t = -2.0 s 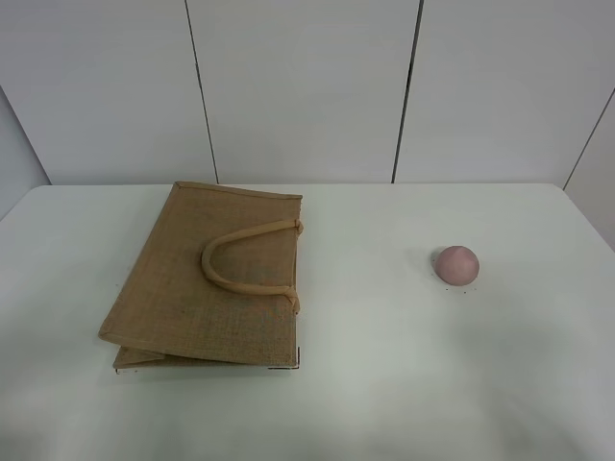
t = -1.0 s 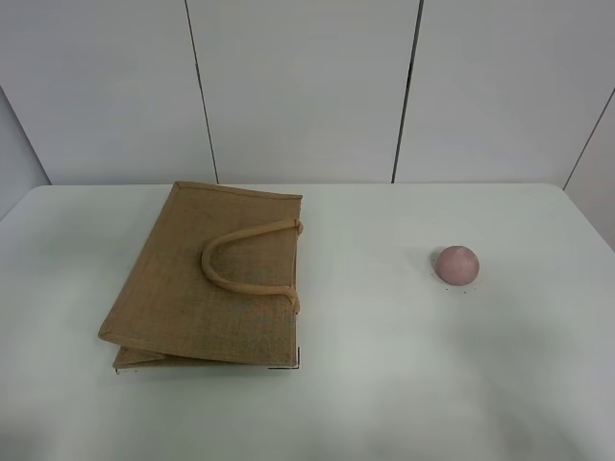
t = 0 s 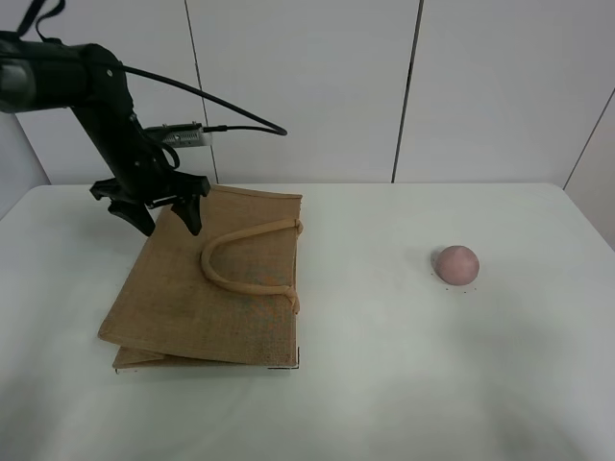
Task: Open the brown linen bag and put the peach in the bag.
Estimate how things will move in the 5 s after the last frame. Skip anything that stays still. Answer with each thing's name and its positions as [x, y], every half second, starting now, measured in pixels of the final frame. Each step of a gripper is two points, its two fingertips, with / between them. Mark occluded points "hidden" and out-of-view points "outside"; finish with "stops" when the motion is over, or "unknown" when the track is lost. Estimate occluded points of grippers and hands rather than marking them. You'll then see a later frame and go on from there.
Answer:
brown linen bag: [215, 280] [215, 280] [215, 280] [215, 283] [217, 284] [215, 282] [217, 276] [217, 259] [222, 254] [226, 250] [229, 251]
left gripper: [150, 235]/[196, 234] [167, 242]/[211, 241] [184, 249]/[227, 248] [187, 267]/[228, 267] [199, 273]/[217, 272] [198, 262]/[208, 263] [184, 163]/[194, 166] [157, 89]/[169, 91] [155, 70]/[166, 73] [154, 55]/[165, 58] [159, 55]/[170, 58]

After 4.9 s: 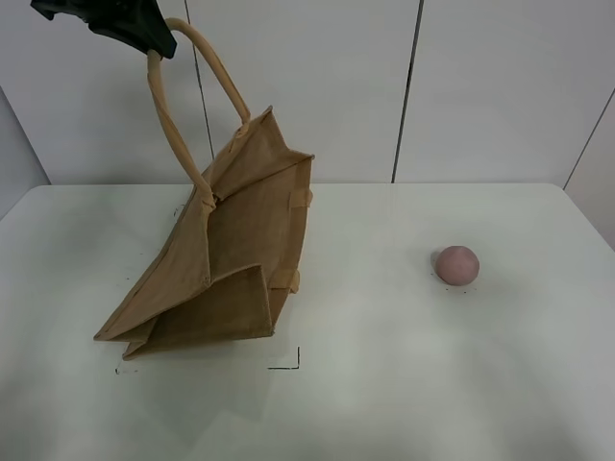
pink peach: [457, 265] [457, 265] [457, 265] [457, 265] [461, 266] [422, 232] [354, 173] [278, 192] [241, 226] [230, 227] [224, 231]
right gripper: outside [538, 251]/[612, 246] [468, 237]/[530, 230] [435, 264]/[490, 257] [445, 268]/[467, 263] [413, 232]/[419, 230] [345, 174]/[351, 173] [269, 193]/[275, 196] [232, 225]/[238, 232] [220, 226]/[228, 236] [213, 236]/[221, 244]

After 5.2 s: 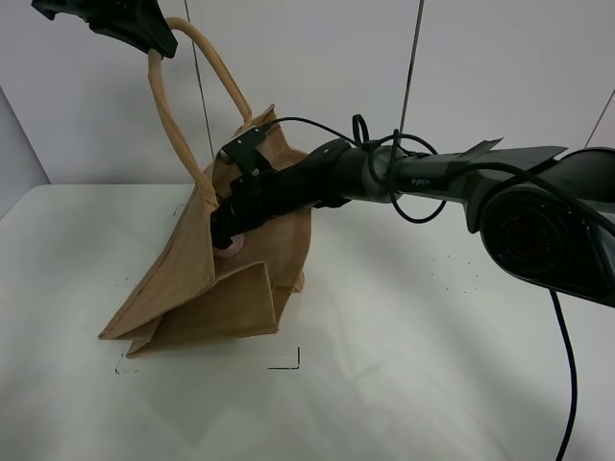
brown linen bag: [231, 250] [234, 255] [234, 255] [234, 255] [234, 255] [234, 255] [234, 255] [234, 255] [235, 261] [236, 269] [238, 277]
pink peach: [221, 233] [216, 245] [215, 248] [215, 248] [215, 248] [215, 248] [215, 248] [215, 248] hidden hidden hidden
left gripper: [160, 55]/[171, 58] [160, 55]/[171, 58] [160, 55]/[171, 58] [160, 55]/[171, 58] [160, 55]/[171, 58] [160, 55]/[171, 58] [160, 55]/[171, 58] [160, 55]/[171, 58] [169, 94]/[180, 97] [183, 156]/[194, 158] [197, 218]/[208, 220]
right gripper: [210, 240]/[218, 248] [229, 226]/[240, 238] [259, 202]/[266, 212] [371, 201]/[406, 200] [465, 204]/[523, 196] [509, 242]/[569, 238] [579, 370]/[613, 367] outside outside outside outside

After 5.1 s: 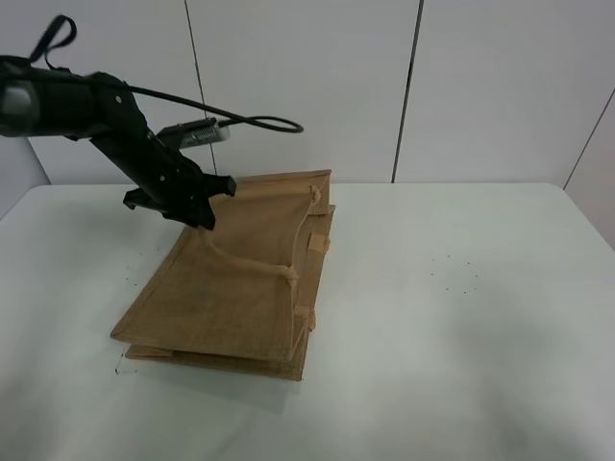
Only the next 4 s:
left gripper: [199, 228]/[210, 230] [192, 215]/[222, 215] [130, 190]/[177, 190] [84, 201]/[136, 199] [14, 265]/[80, 263] [0, 379]/[22, 374] outside outside outside

